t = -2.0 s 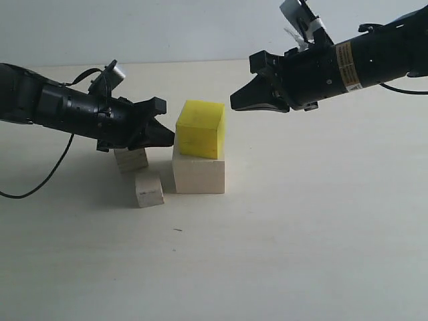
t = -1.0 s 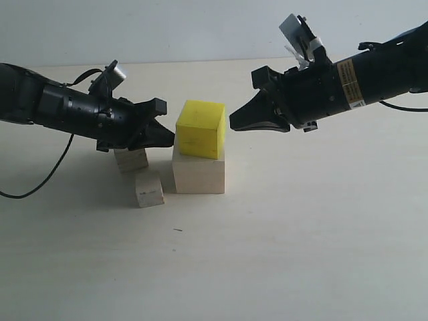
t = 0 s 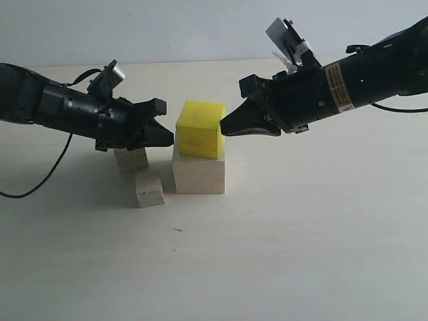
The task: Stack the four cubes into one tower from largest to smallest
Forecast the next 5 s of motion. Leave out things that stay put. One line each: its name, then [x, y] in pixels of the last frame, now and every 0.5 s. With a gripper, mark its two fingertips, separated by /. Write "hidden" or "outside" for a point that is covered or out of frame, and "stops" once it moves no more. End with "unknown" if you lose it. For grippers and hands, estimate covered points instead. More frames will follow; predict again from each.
robot's left gripper: [173, 141]/[174, 141] [173, 141]/[174, 141] [173, 141]/[174, 141] [173, 141]/[173, 141] [173, 142]/[173, 142] [173, 142]/[173, 142] [173, 142]/[173, 142] [173, 142]/[173, 142] [173, 142]/[173, 142] [173, 141]/[173, 141] [173, 113]/[173, 113]
robot's right gripper: [218, 131]/[219, 131] [215, 108]/[215, 108] [223, 107]/[223, 107] [224, 122]/[225, 122] [223, 116]/[224, 116] [226, 115]/[226, 115] [226, 115]/[226, 115] [225, 115]/[225, 115] [215, 120]/[216, 120] [219, 118]/[220, 118] [225, 115]/[225, 115]

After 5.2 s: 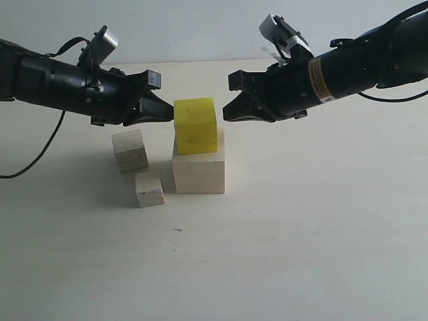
robot's left gripper: [174, 115]/[175, 115] [181, 120]/[182, 120] [182, 122]/[183, 122] [183, 122]/[183, 122] [179, 118]/[180, 118] [178, 121]/[178, 121] [178, 121]/[178, 121] [177, 121]/[177, 121] [160, 113]/[160, 113] [157, 114]/[157, 114] [156, 114]/[156, 114]
robot's right gripper: [223, 116]/[223, 116] [211, 122]/[212, 122] [214, 120]/[215, 120] [216, 119]/[216, 119] [216, 120]/[216, 120] [214, 121]/[214, 121] [216, 120]/[217, 120] [234, 111]/[234, 111] [240, 150]/[241, 150] [236, 156]/[236, 156] [225, 142]/[225, 142]

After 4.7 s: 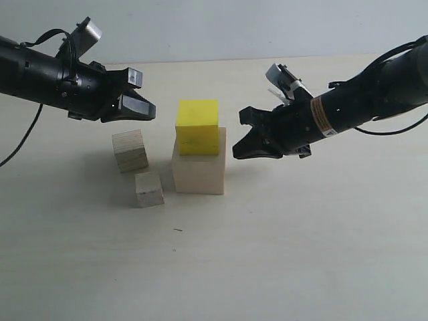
robot's left gripper: [156, 115]/[157, 115] [156, 114]/[156, 114] [139, 117]/[139, 117] [106, 129]/[108, 130] [76, 89]/[109, 117] [108, 117]/[123, 146] [99, 117]/[115, 154] [102, 129]/[117, 166] [109, 126]/[123, 162] [125, 139]/[135, 177] [126, 144]/[132, 170]
robot's right gripper: [233, 155]/[233, 155] [224, 144]/[224, 145] [245, 117]/[245, 117] [286, 56]/[286, 56] [276, 57]/[276, 57] [272, 58]/[272, 58] stops

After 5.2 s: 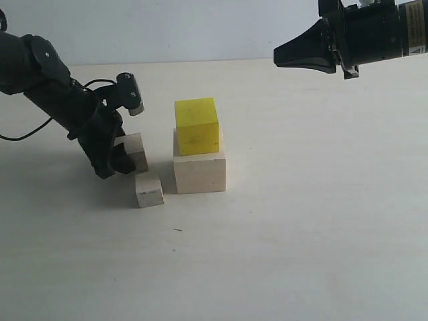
medium grained wooden cube: [130, 154] [120, 97] [133, 59] [167, 73] [190, 76] [199, 82] [198, 84] [192, 86] [193, 87] [195, 89] [195, 93]
robot's left gripper: [126, 149]/[131, 174] [114, 87]/[117, 116] [120, 33]/[125, 64] [176, 50]/[180, 80] [193, 70]/[197, 97] [192, 75]/[197, 101] [191, 77]/[197, 103] [184, 79]/[190, 105] [188, 81]/[193, 107] [188, 81]/[193, 107] [189, 87]/[194, 113]

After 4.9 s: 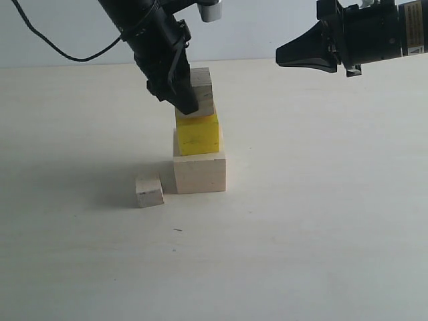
robot's left gripper: [189, 87]/[194, 113] [190, 87]/[193, 113] [190, 87]/[193, 113] [191, 95]/[195, 120] [189, 100]/[193, 125] [187, 99]/[191, 125] [187, 98]/[191, 125] [188, 94]/[193, 122] [186, 79]/[191, 108] [181, 52]/[186, 84] [145, 19]/[155, 54]

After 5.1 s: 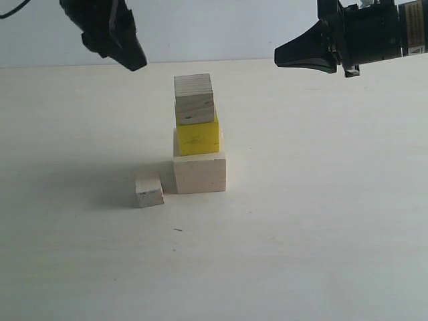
small wooden cube: [149, 189] [149, 189] [149, 189] [149, 189] [149, 189] [149, 189] [150, 189] [144, 192] [128, 163] [140, 63] [171, 27]
robot's left gripper: [131, 34]/[142, 67] [109, 118]/[116, 149] [121, 136]/[130, 165] [130, 154]/[136, 182] [134, 164]/[138, 191] [142, 168]/[148, 198] [144, 178]/[149, 207] [141, 182]/[144, 203] [125, 162]/[123, 186] [126, 48]/[131, 76] [171, 14]/[180, 43]
robot's right gripper: [272, 58]/[272, 58] [270, 58]/[271, 58] [270, 58]/[270, 58] [286, 55]/[286, 55] stops

